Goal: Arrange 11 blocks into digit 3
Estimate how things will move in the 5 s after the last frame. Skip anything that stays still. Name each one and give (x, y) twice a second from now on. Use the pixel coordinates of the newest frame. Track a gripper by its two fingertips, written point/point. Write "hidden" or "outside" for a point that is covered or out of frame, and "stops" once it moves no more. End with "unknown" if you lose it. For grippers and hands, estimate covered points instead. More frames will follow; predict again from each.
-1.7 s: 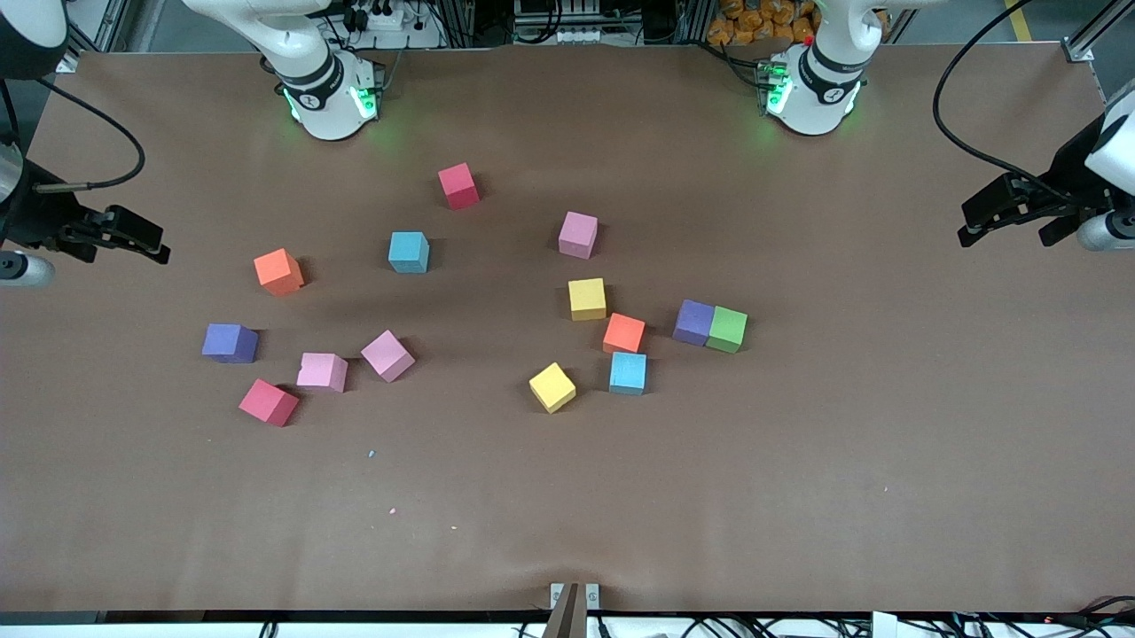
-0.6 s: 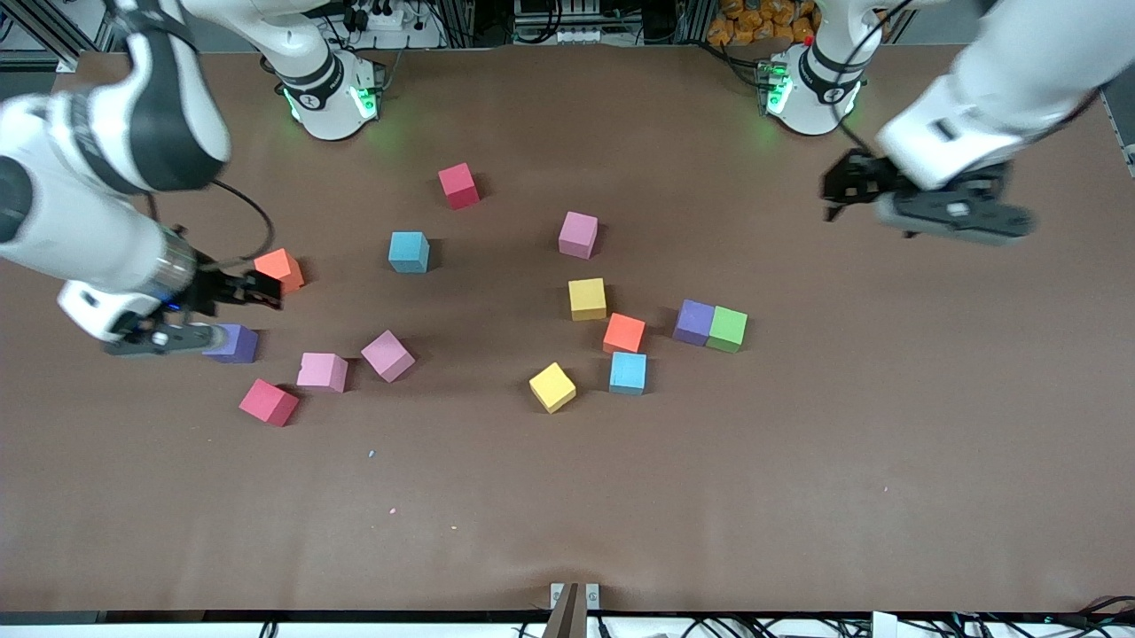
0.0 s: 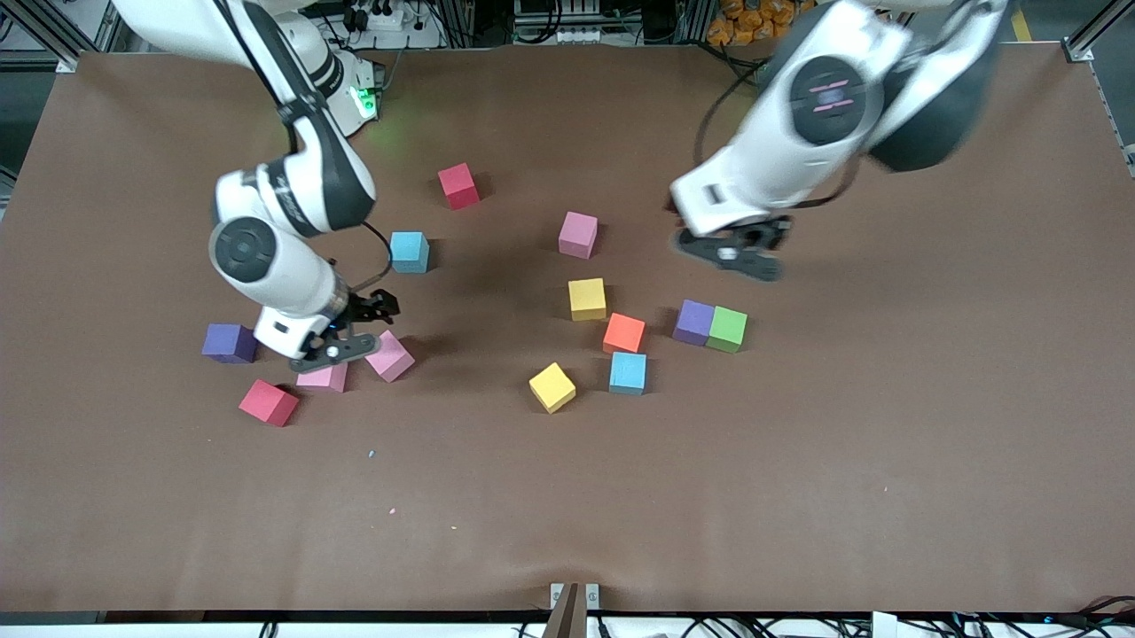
pink cube: (387, 354) (387, 354) (387, 354) (387, 354) (387, 354) (387, 354) (387, 354) hidden hidden hidden (431, 271)
robot's left gripper: (676, 223)/(734, 244) (631, 224)/(684, 241) (633, 247)/(687, 262) (595, 235)/(642, 251) (581, 221)/(628, 236) (583, 224)/(630, 238) (581, 223)/(628, 237) (562, 227)/(607, 239) (553, 218)/(594, 232) (558, 224)/(599, 239) (557, 228)/(596, 242)
robot's right gripper: (336, 335)/(387, 320) (361, 360)/(406, 339) (369, 362)/(412, 341) (369, 365)/(411, 344) (364, 361)/(407, 339) (357, 360)/(399, 336) (364, 367)/(404, 343) (374, 361)/(401, 347) (383, 336)/(411, 321) (399, 301)/(425, 285) (416, 284)/(446, 276)

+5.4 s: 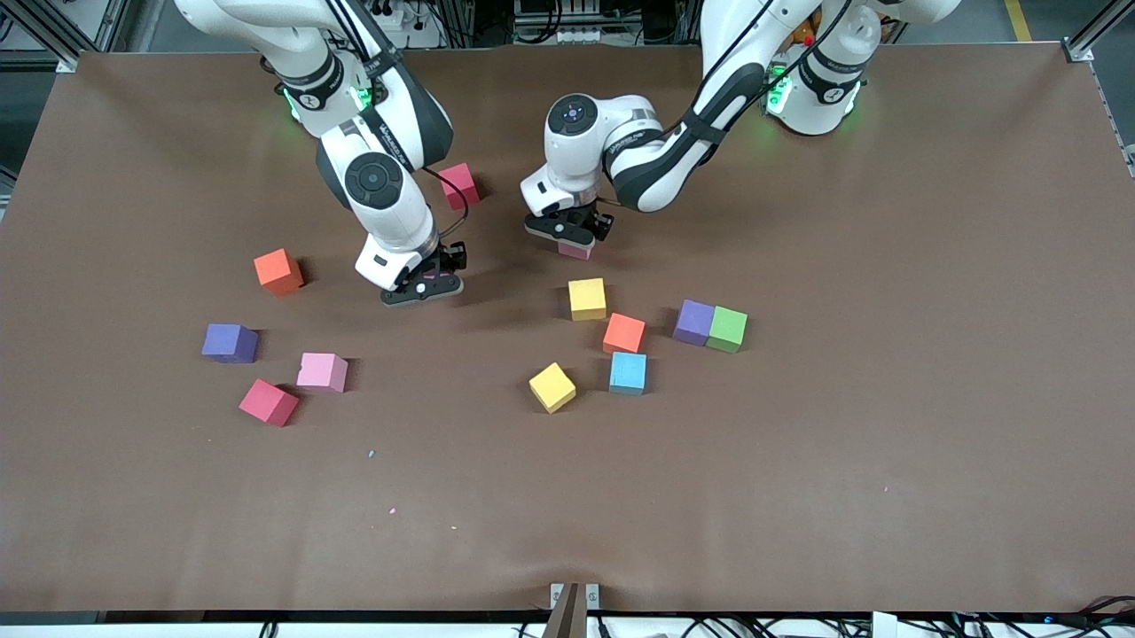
pink cube: (431, 271) hidden hidden (523, 230) (525, 234) (532, 240) stops
pink cube: (578, 236) (602, 254) (627, 273) (628, 271) (624, 264) (624, 266) (611, 257) (593, 246) (576, 235) stops
robot's left gripper: (562, 234)/(588, 241) (574, 245)/(599, 251) (614, 272)/(638, 282) (623, 265)/(645, 280) (617, 250)/(639, 265) (620, 252)/(640, 269) (618, 251)/(634, 272) (607, 240)/(613, 264) (574, 222)/(571, 245) (567, 226)/(561, 247) (569, 228)/(564, 250)
robot's right gripper: (420, 281)/(450, 275) (429, 274)/(459, 271) (473, 247)/(503, 248) (508, 233)/(536, 237) (518, 240)/(545, 243) (518, 237)/(561, 242) (485, 230)/(531, 235) (417, 249)/(463, 252) (380, 259)/(426, 255) stops

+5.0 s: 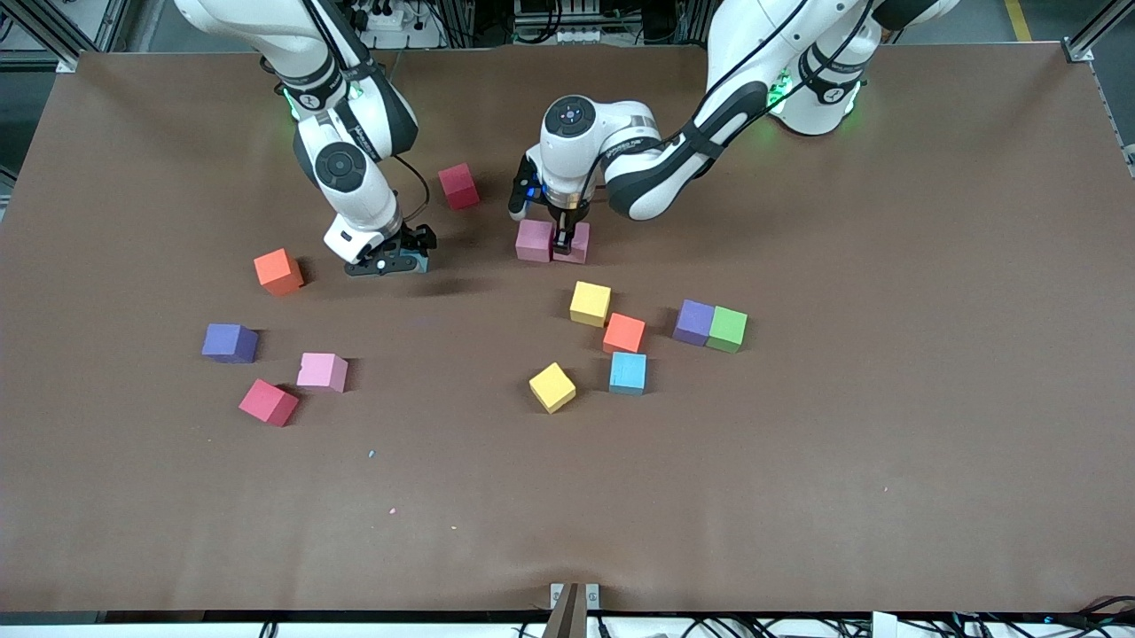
light blue cube: (408, 252) (408, 252) (409, 256) hidden hidden (434, 244) (453, 240) (476, 232) (488, 233) stops
robot's left gripper: (569, 228)/(564, 250) (564, 228)/(561, 250) (560, 225)/(558, 247) (559, 226)/(558, 248) (560, 219)/(559, 253) (567, 201)/(567, 242) (618, 228)/(630, 272) (646, 264)/(668, 308) (677, 291)/(710, 336) (708, 286)/(750, 332) (704, 285)/(745, 331)
robot's right gripper: (379, 257)/(423, 253) (390, 261)/(416, 256) (393, 267)/(415, 253) (402, 264)/(419, 246) (411, 260)/(423, 239) (423, 253)/(432, 231) (444, 253)/(452, 231) (480, 241)/(483, 219) (488, 244)/(490, 223) (496, 253)/(498, 232) (496, 254)/(498, 232)

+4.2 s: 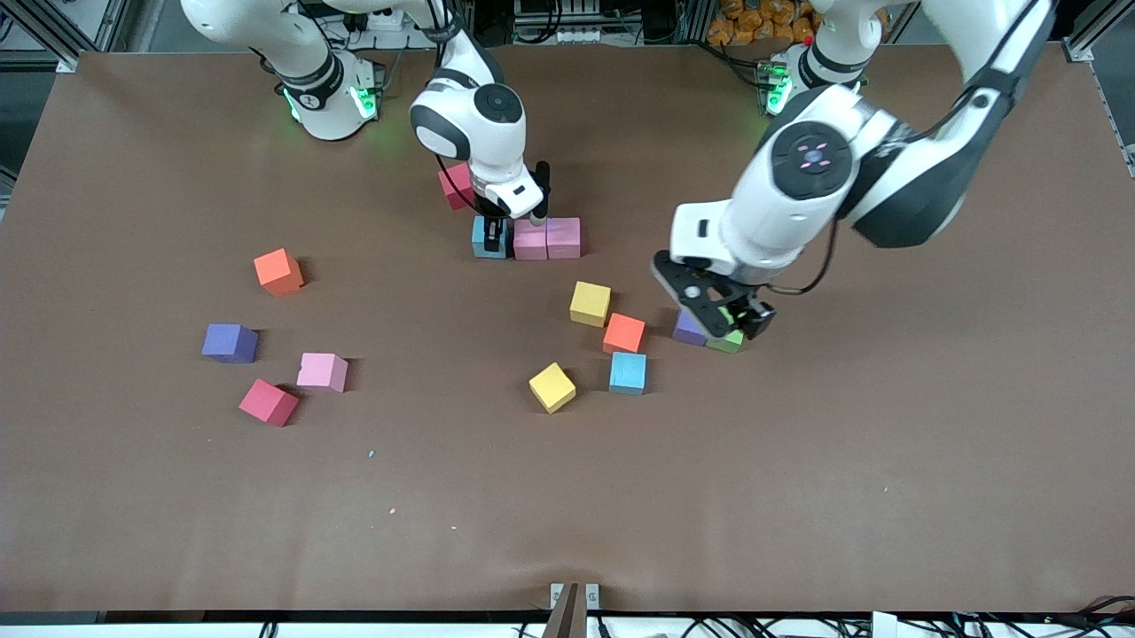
robot's right gripper: (492, 249)/(494, 227) (496, 254)/(498, 232) (496, 254)/(498, 232) (496, 254)/(498, 232) (498, 252)/(500, 230) (499, 252)/(500, 230) (502, 252)/(503, 231) (499, 253)/(501, 216) (479, 242)/(490, 203) (425, 232)/(455, 197) (431, 211)/(467, 185)

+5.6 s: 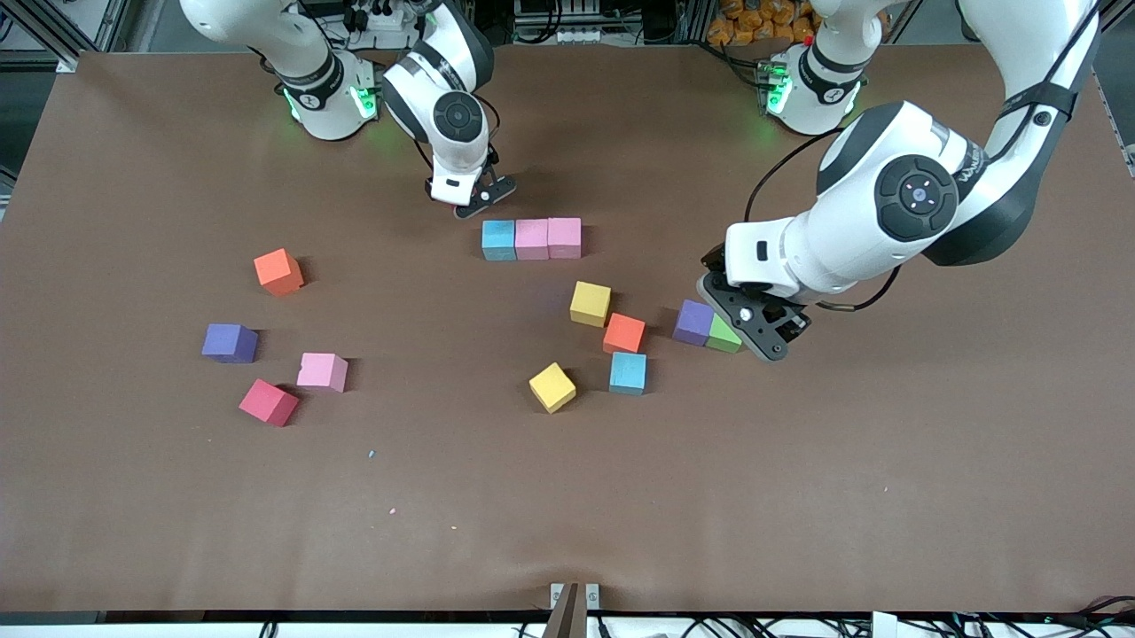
red cube: hidden hidden hidden hidden (452, 209) (419, 254) (426, 292) (451, 302) (472, 298) (492, 296) (495, 294)
robot's right gripper: (443, 193)/(480, 171) (439, 195)/(476, 174) (438, 193)/(475, 177) (446, 193)/(471, 183) (434, 206)/(460, 198) (398, 246)/(427, 241) (406, 286)/(436, 280) (431, 301)/(460, 299) (454, 291)/(483, 292) (474, 283)/(502, 284) (478, 286)/(507, 286)

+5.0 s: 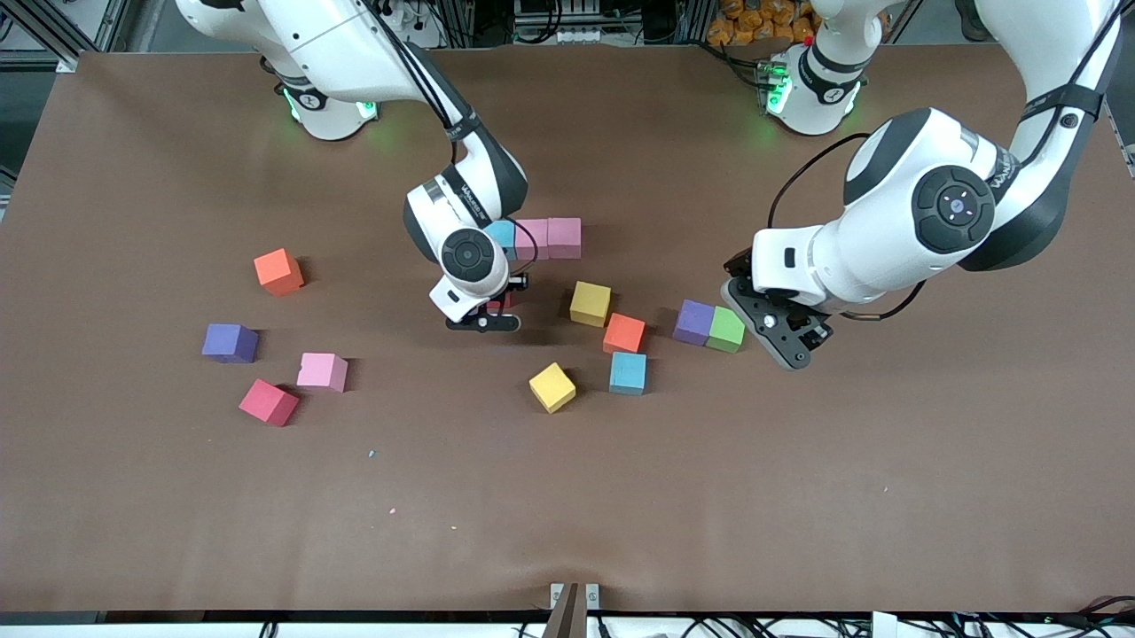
red cube: (495, 294) (502, 289) (502, 282) (502, 280) (502, 280) (502, 280) (500, 276) stops
robot's left gripper: (729, 291)/(770, 339) (729, 291)/(770, 339) (729, 291)/(770, 339) (729, 291)/(770, 339) (744, 296)/(782, 346) (703, 287)/(741, 336) (650, 280)/(682, 329) (610, 279)/(628, 327) (609, 276)/(616, 325) (593, 277)/(596, 324) (601, 275)/(600, 319)
robot's right gripper: (478, 286)/(507, 286) (483, 280)/(511, 280) (484, 275)/(512, 273) (483, 272)/(511, 271) (483, 272)/(511, 270) (483, 272)/(511, 270) (480, 270)/(510, 268) (464, 268)/(509, 267) (422, 286)/(470, 290) (322, 343)/(372, 344) (297, 370)/(347, 364)

